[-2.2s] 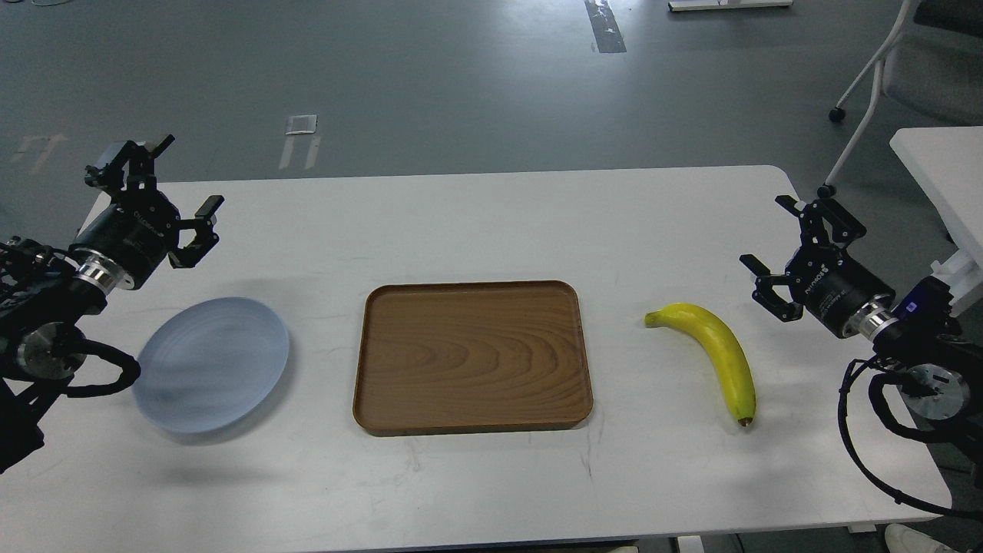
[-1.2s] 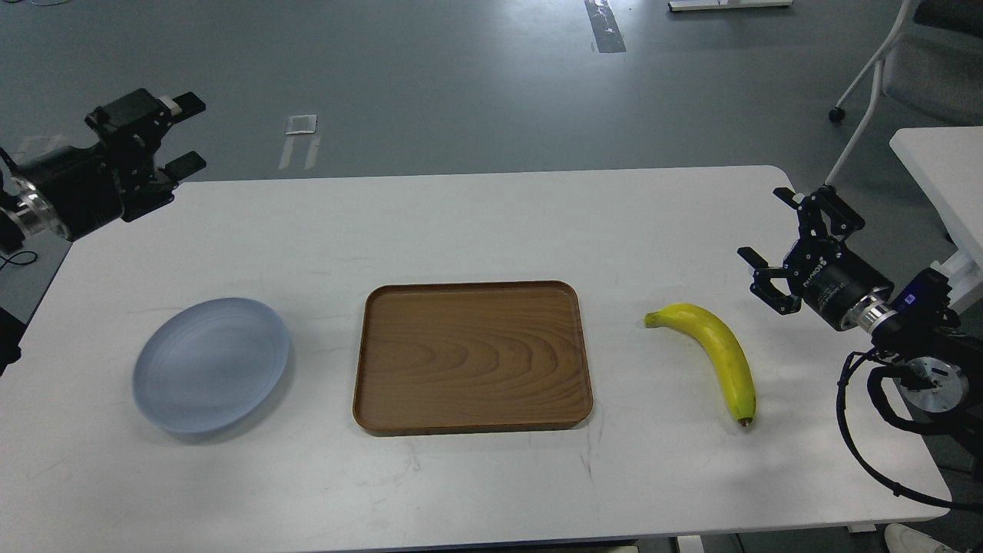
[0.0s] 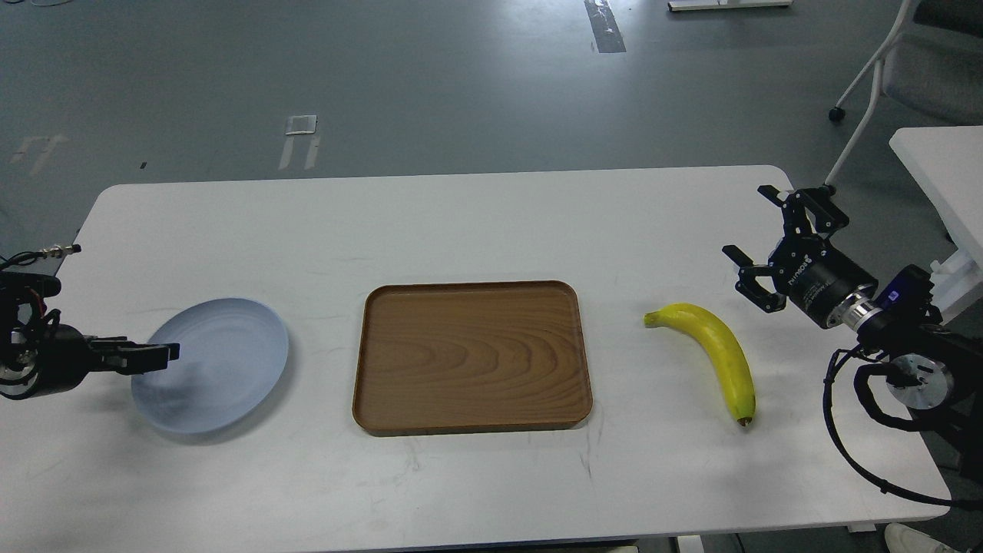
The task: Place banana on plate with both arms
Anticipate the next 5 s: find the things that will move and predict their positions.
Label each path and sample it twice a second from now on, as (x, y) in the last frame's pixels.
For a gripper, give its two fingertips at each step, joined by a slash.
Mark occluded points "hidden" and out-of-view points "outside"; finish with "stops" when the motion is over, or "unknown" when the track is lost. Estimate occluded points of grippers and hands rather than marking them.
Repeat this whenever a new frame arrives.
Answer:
light blue plate: (212, 366) (213, 364) (238, 340) (364, 268) (468, 303) (492, 334) (493, 343) stops
robot's left gripper: (176, 350)/(134, 346) (158, 353)/(158, 353) (158, 332)/(158, 332) (304, 228)/(304, 228) (435, 267)/(435, 267) (446, 296)/(446, 296) (451, 298)/(447, 296) (476, 291)/(433, 276) (352, 19)/(366, 87) (184, 113)/(236, 168) (177, 112)/(230, 168)
robot's right gripper: (768, 186)/(732, 241) (767, 187)/(731, 242) (765, 185)/(729, 240) (770, 184)/(734, 239) (775, 183)/(738, 238) (776, 183)/(739, 239) (774, 184)/(738, 239) (777, 188)/(742, 243) (781, 186)/(745, 242) (776, 174)/(746, 233) (723, 210)/(760, 231)

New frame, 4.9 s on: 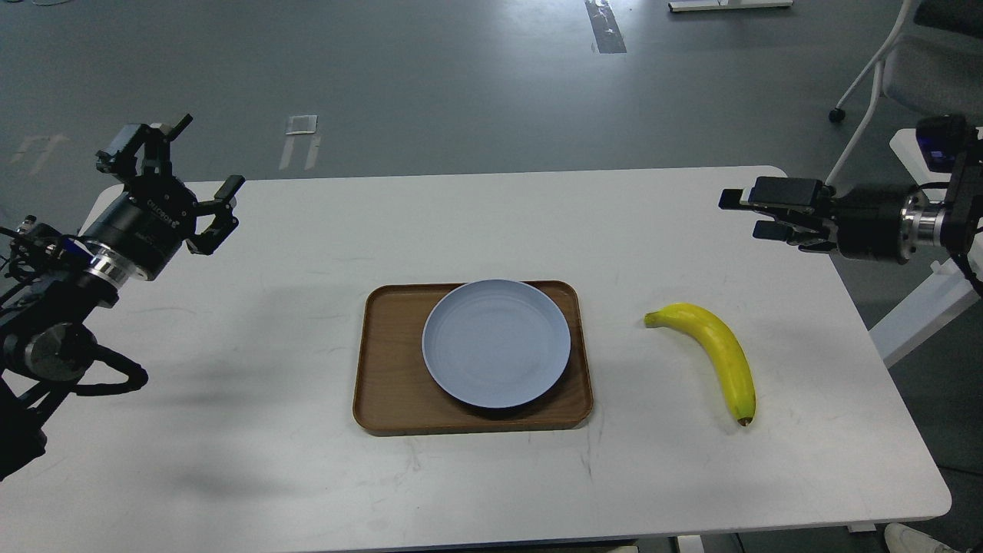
yellow banana: (716, 350) (716, 350) (715, 350) (714, 344) (689, 293) (564, 273) (518, 318) (505, 320) stops
robot's left gripper: (179, 113)/(231, 169) (169, 109)/(222, 166) (170, 110)/(223, 166) (162, 108)/(215, 165) (157, 105)/(211, 162) (148, 100)/(203, 158) (137, 97)/(193, 155) (135, 96)/(191, 154) (135, 96)/(191, 154) (135, 98)/(191, 156) (172, 124)/(224, 178)
robot's right gripper: (726, 195)/(756, 225) (720, 311)/(769, 298) (712, 349)/(755, 333) (714, 352)/(721, 349) (706, 279)/(711, 277) (559, 270)/(565, 266) (520, 318)/(527, 316) (506, 318)/(515, 315) (501, 321)/(537, 310) (516, 229)/(560, 239) (651, 156)/(645, 212)

